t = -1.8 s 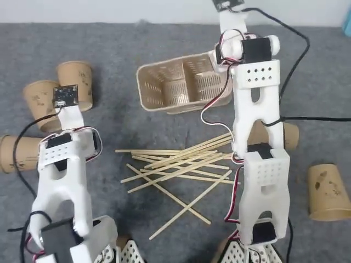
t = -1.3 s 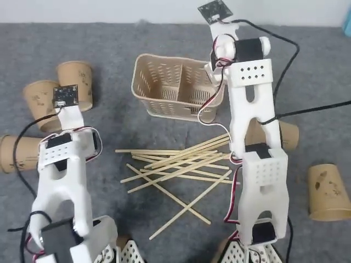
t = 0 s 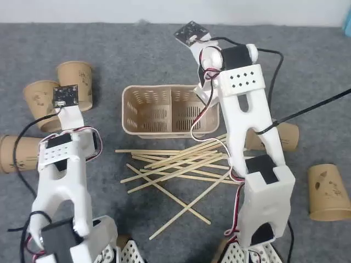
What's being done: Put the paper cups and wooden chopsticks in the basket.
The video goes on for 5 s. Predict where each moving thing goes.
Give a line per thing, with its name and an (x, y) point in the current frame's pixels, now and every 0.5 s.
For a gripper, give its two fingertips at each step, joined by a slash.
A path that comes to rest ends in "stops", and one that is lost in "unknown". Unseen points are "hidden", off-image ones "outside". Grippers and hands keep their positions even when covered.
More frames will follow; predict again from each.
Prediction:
beige plastic basket: (171, 111) (169, 98) stops
brown paper cup: (329, 193) (329, 193) (329, 193) (329, 193) (329, 193) (329, 193) (329, 193) (329, 193) (317, 204) (309, 211) (309, 211)
left gripper: (78, 151)/(84, 150) (78, 151)/(84, 150) (78, 151)/(84, 150) (79, 151)/(85, 150) (83, 154)/(88, 153) (88, 159)/(94, 159) stops
right gripper: (211, 104)/(217, 100) (216, 96)/(236, 91) (227, 111)/(246, 107) (235, 147)/(251, 141) (245, 167)/(259, 160) (253, 169)/(265, 163) (271, 179)/(283, 174) (303, 192)/(314, 185) (319, 211)/(328, 200) (323, 217)/(335, 205) (323, 214)/(340, 208)

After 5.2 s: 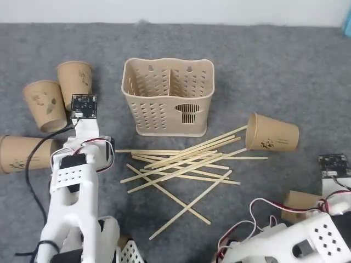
brown paper cup: (309, 211) (309, 211) (296, 201) (283, 192) (271, 184) (264, 180) (264, 177) (266, 176) (277, 182) (296, 184) (314, 180)
right gripper: (322, 213)/(341, 209) (324, 213)/(339, 212) (313, 207)/(325, 206) (303, 201)/(311, 199) (292, 194)/(297, 192) (281, 186)/(286, 183) (278, 183)/(282, 180) (278, 181)/(282, 178) (291, 177)/(296, 175) (312, 176)/(317, 175) (332, 176)/(338, 176)

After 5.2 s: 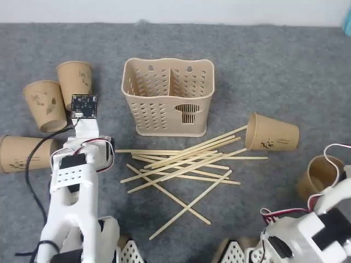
brown paper cup: (321, 178) (324, 178) (324, 178) (324, 179) (323, 178) (323, 178) (322, 178) (321, 175) (319, 167) (321, 129) (267, 75)
right gripper: (340, 176)/(347, 176) (347, 180)/(350, 181) (346, 185)/(350, 186) (340, 186)/(350, 187) (339, 185)/(350, 187) (335, 183)/(346, 186) (332, 181)/(342, 186) (330, 178)/(339, 182) (330, 171)/(336, 174) (334, 138)/(339, 140) (284, 79)/(292, 80)

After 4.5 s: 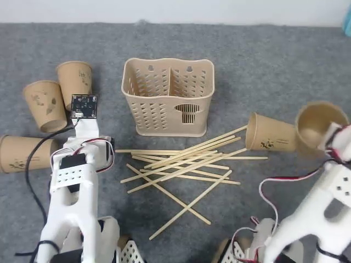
brown paper cup: (321, 129) (267, 75) (210, 52) (194, 62) (192, 77) (191, 82) (190, 85) stops
brown paper cup: (271, 134) (271, 134) (271, 134) (271, 134) (271, 134) (271, 134) (271, 134) (271, 134) (271, 134) (271, 134) (296, 133)
right gripper: (334, 138)/(339, 140) (284, 79)/(292, 80) (228, 50)/(236, 51) (213, 66)/(219, 66) (209, 80)/(216, 79) (231, 83)/(244, 83) (248, 91)/(267, 91) (247, 117)/(264, 113) (252, 128)/(268, 123) (249, 134)/(260, 129) (279, 133)/(286, 130)

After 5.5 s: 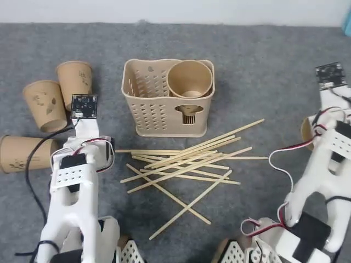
brown paper cup: (326, 133) (335, 130) (343, 126) (350, 123) (350, 124) (348, 125) (328, 119) (290, 104) (236, 87) (195, 82) (196, 84)
right gripper: (316, 131)/(321, 130) outside outside outside outside outside outside (293, 100)/(299, 101) (256, 90)/(261, 91) (217, 84)/(222, 83) (215, 84)/(220, 83)

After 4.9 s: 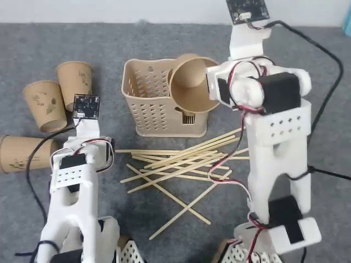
brown paper cup: (196, 84) (193, 82) (189, 78) stops
brown paper cup: (27, 154) (27, 154) (27, 154) (27, 154) (27, 154) (27, 154) (27, 154) (27, 154) (41, 150) (61, 147) (82, 144)
left gripper: (89, 158)/(95, 158) (89, 158)/(95, 158) (89, 158)/(95, 158) (85, 159)/(91, 159) (64, 162)/(69, 161) (29, 172)/(35, 170) outside outside (11, 149)/(23, 145) (35, 143)/(44, 139) (66, 135)/(71, 132)
right gripper: (216, 84)/(221, 83) (217, 82)/(229, 80) (219, 80)/(239, 76) (249, 135)/(265, 132) (265, 173)/(278, 171) (266, 189)/(277, 187) (265, 192)/(276, 190) stops

